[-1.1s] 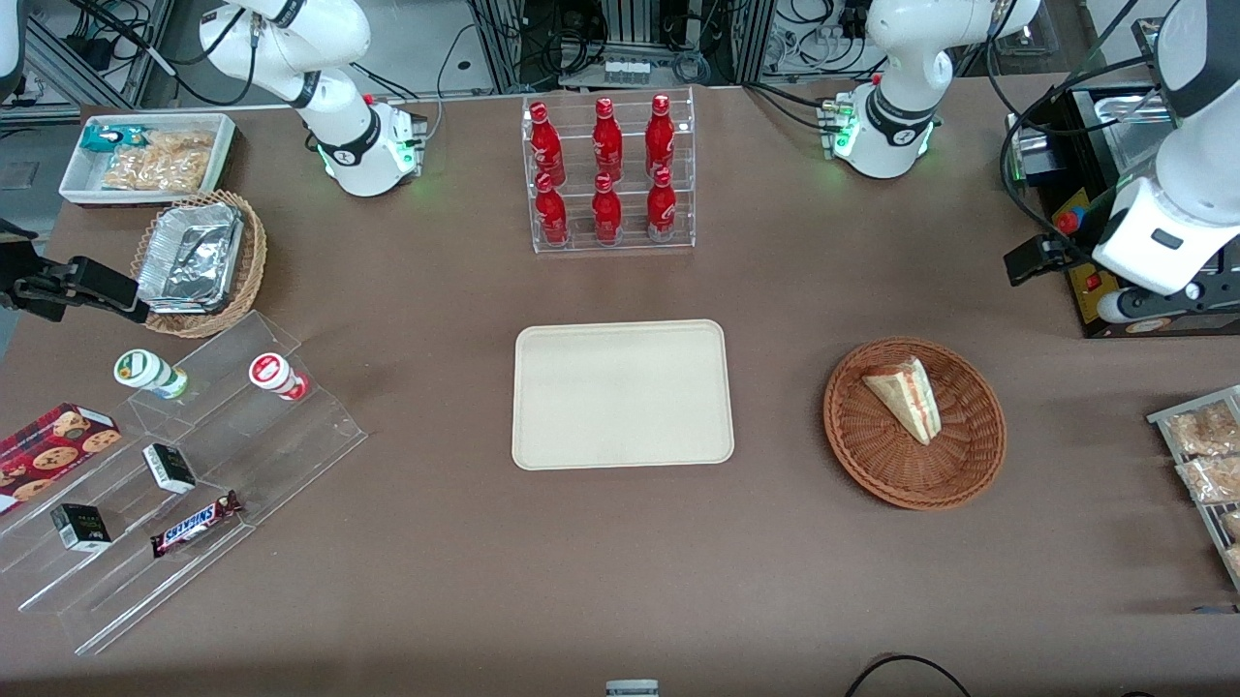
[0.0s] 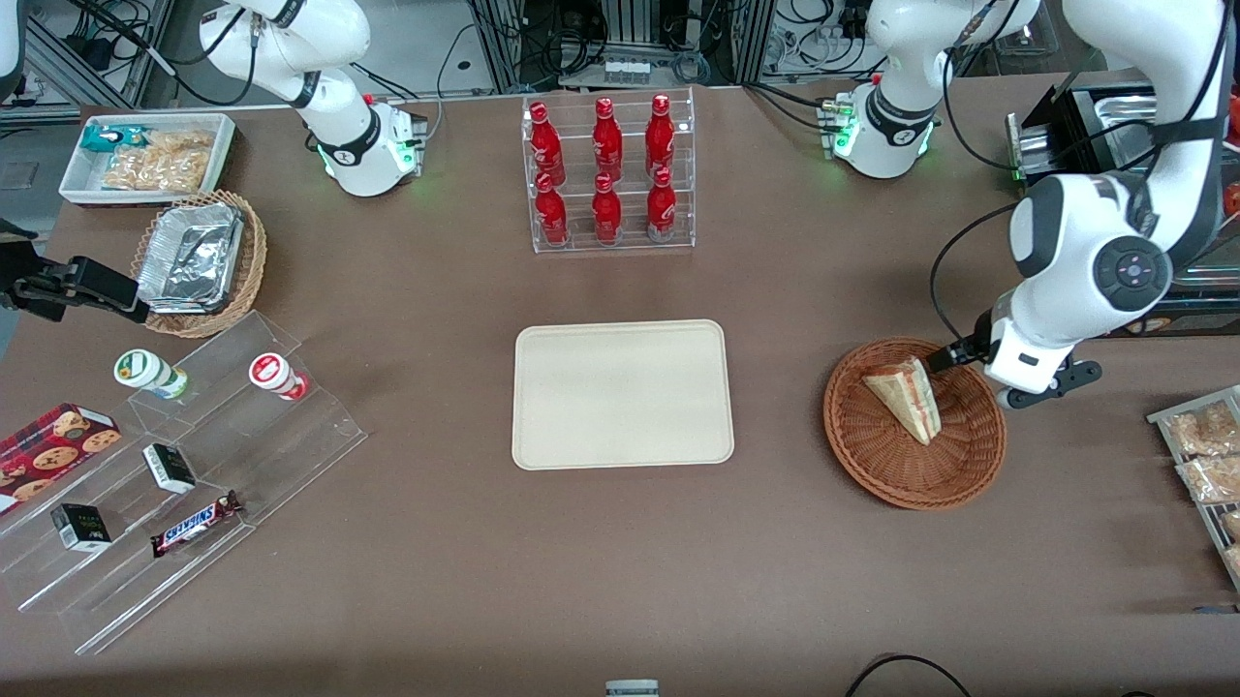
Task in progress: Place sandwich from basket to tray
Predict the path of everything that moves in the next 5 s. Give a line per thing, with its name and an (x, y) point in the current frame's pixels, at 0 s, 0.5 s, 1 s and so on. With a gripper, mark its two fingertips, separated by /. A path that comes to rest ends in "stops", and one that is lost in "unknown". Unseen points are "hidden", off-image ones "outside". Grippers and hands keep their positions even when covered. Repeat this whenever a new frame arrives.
triangular sandwich: (903, 397) (903, 397) (903, 397) (906, 404) (907, 419) (765, 394) (701, 391) (642, 390) (624, 389) stops
right gripper: (988, 385)/(1019, 378) (951, 395)/(981, 384) (914, 404)/(943, 390) (906, 410)/(932, 396) (909, 423)/(934, 409) (756, 397)/(785, 392) (691, 396)/(719, 392) (630, 397)/(658, 393) (633, 399)/(664, 394) (664, 401)/(700, 395) (772, 384)/(811, 377)

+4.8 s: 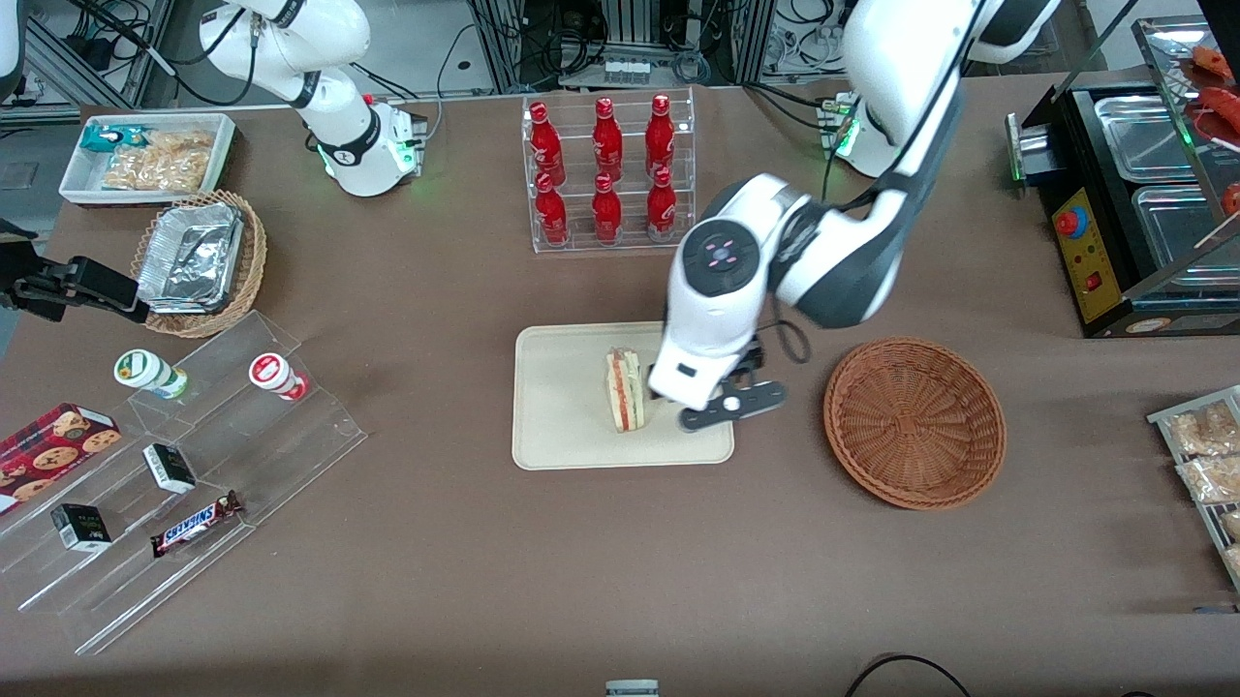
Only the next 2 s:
right gripper: (680, 403)/(719, 395) (882, 363)/(922, 355) (991, 326)/(1031, 319) (1039, 291)/(1076, 285) (1087, 257)/(1122, 251)

